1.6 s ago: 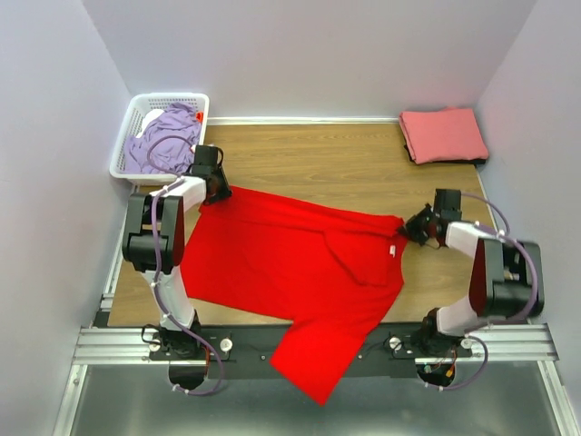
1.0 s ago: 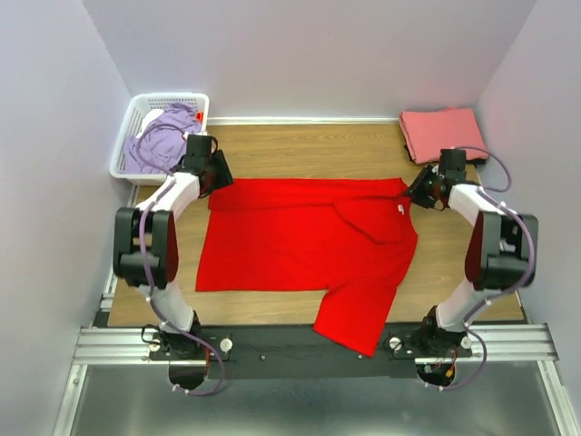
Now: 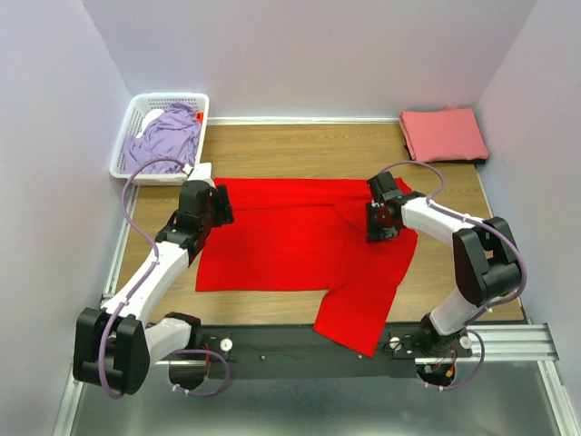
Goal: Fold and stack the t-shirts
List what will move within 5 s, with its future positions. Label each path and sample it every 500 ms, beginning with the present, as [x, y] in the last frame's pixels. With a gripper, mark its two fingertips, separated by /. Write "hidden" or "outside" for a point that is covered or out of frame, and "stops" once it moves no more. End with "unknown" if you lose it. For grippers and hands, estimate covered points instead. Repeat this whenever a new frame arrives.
robot's left gripper: [212, 209]/[230, 207] [211, 208]/[229, 207] [211, 209]/[230, 207] [212, 209]/[230, 208] [214, 209]/[232, 208] [222, 208]/[240, 207] [225, 210]/[243, 210] stops
robot's right gripper: [369, 240]/[375, 240] [375, 236]/[375, 236] [366, 241]/[366, 241] [356, 241]/[356, 241] [351, 238]/[351, 238] [352, 239]/[352, 239] [373, 235]/[373, 235] [379, 229]/[384, 230] [358, 228]/[366, 227] [356, 236]/[364, 234] [356, 237]/[359, 236]

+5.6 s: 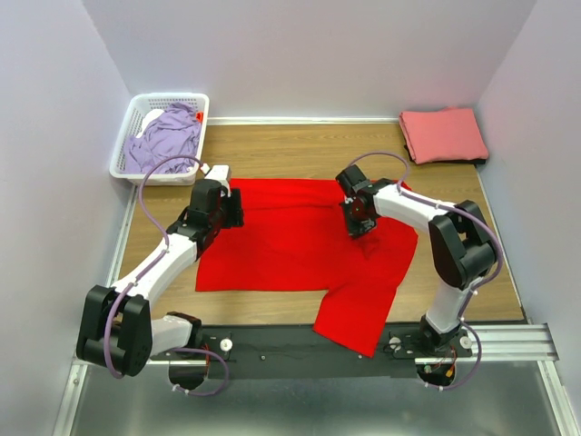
red t-shirt: [312, 247] [312, 247] [312, 247] [312, 247] [312, 247] [314, 248] [317, 248] [319, 246] [323, 230] [324, 219] [324, 218]
robot's left gripper: [225, 212]/[242, 212] [225, 212]/[243, 212] [225, 213]/[243, 213] [225, 213]/[243, 213] [225, 213]/[243, 213] [226, 214]/[243, 214] [224, 205]/[242, 205] [224, 191]/[240, 189] [226, 182]/[239, 179] [223, 167]/[236, 164] [208, 208]/[230, 202]
robot's right gripper: [353, 238]/[353, 238] [334, 233]/[334, 233] [329, 235]/[329, 235] [321, 226]/[328, 227] [362, 229]/[369, 232] [374, 247]/[379, 250] [394, 190]/[398, 194] [397, 190]/[399, 193] [399, 170]/[401, 172] [396, 159]/[401, 165] [386, 195]/[397, 200]

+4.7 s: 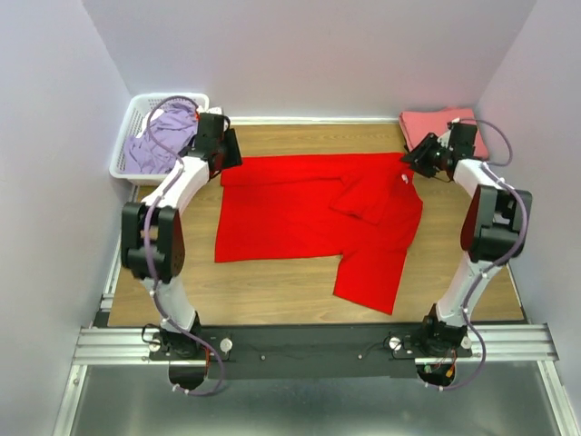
red t-shirt: [324, 218] [324, 218] [324, 218] [324, 218] [324, 218] [324, 218] [324, 215] [324, 211] [323, 206] [324, 203] [324, 202]
robot's left gripper: [220, 163]/[237, 160] [203, 244]/[225, 237] [209, 254]/[224, 249] [212, 255]/[224, 251] [222, 250]/[222, 250] [222, 250]/[222, 250] [222, 250]/[222, 250] [210, 243]/[210, 243] [209, 223]/[209, 223] [214, 209]/[214, 209] [217, 206]/[217, 206]
robot's right gripper: [400, 161]/[408, 168] [390, 223]/[402, 228] [394, 227]/[406, 232] [396, 230]/[408, 235] [401, 236]/[415, 242] [405, 242]/[415, 249] [408, 243]/[410, 245] [410, 250]/[410, 250] [411, 220]/[411, 220] [409, 210]/[409, 210] [407, 211]/[407, 211]

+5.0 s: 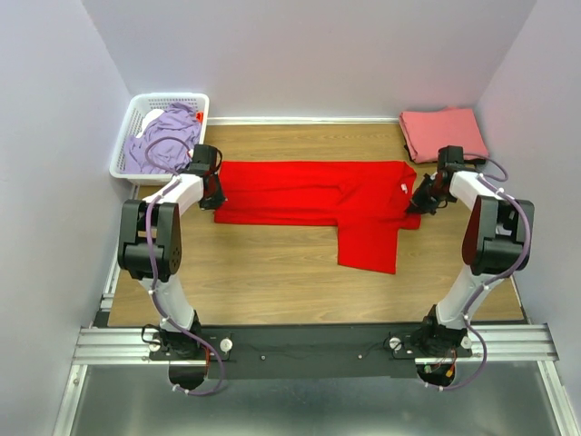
red t-shirt: [324, 202] [324, 202] [324, 200] [323, 198] [323, 199] [322, 199] [322, 199] [322, 199] [322, 198] [319, 196] [316, 192]
robot's left gripper: [217, 206]/[217, 206] [217, 205]/[217, 205] [216, 209]/[216, 209] [216, 208]/[216, 208] [216, 208]/[216, 208] [215, 208]/[215, 208] [214, 208]/[215, 208] [202, 197]/[222, 190] [205, 211]/[226, 207] stops
robot's right gripper: [407, 211]/[407, 211] [407, 207]/[407, 207] [407, 200]/[407, 200] [406, 191]/[406, 191] [404, 193]/[408, 196] [406, 212]/[409, 214] [411, 211]/[416, 216] [380, 228]/[396, 234] [371, 249]/[384, 252] [374, 235]/[374, 235] [362, 174]/[362, 174]

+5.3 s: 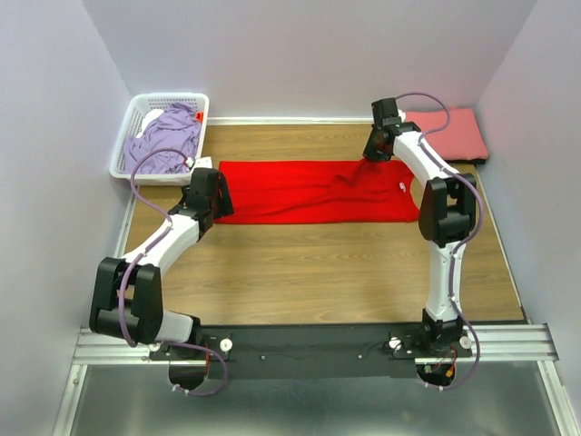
robot's left gripper: [205, 209]/[226, 205] [209, 214]/[230, 211] [234, 211]/[245, 210] [239, 214]/[246, 213] [239, 208]/[246, 206] [238, 191]/[245, 190] [227, 200]/[241, 196] [211, 206]/[221, 201] [217, 204]/[217, 203] [216, 191]/[216, 191] [212, 192]/[223, 188]

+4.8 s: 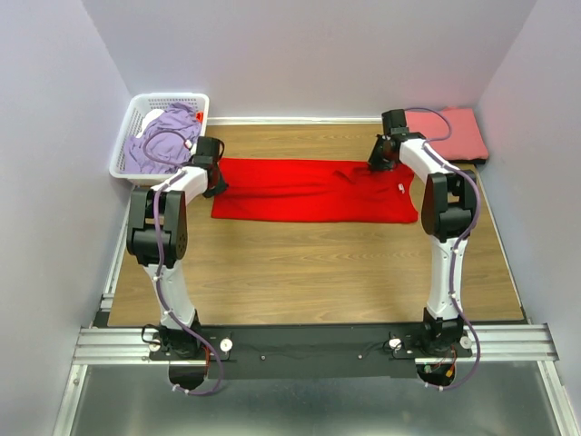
red t-shirt: [314, 191] [314, 191] [314, 191] [317, 192] [314, 208] [312, 216] stops
robot's left gripper: [214, 193]/[218, 191] [208, 187]/[222, 181] [223, 187]/[236, 183] [229, 207]/[235, 205] [225, 236]/[231, 234] [215, 220]/[232, 214] [201, 202]/[220, 199] stops
robot's right gripper: [370, 170]/[370, 170] [370, 167]/[377, 170] [390, 165]/[398, 170] [403, 210]/[405, 213] [418, 223]/[420, 227] [378, 186]/[383, 189] [334, 195]/[343, 193] [342, 201]/[349, 198] [348, 201]/[348, 201] [341, 201]/[345, 200] [343, 202]/[347, 200]

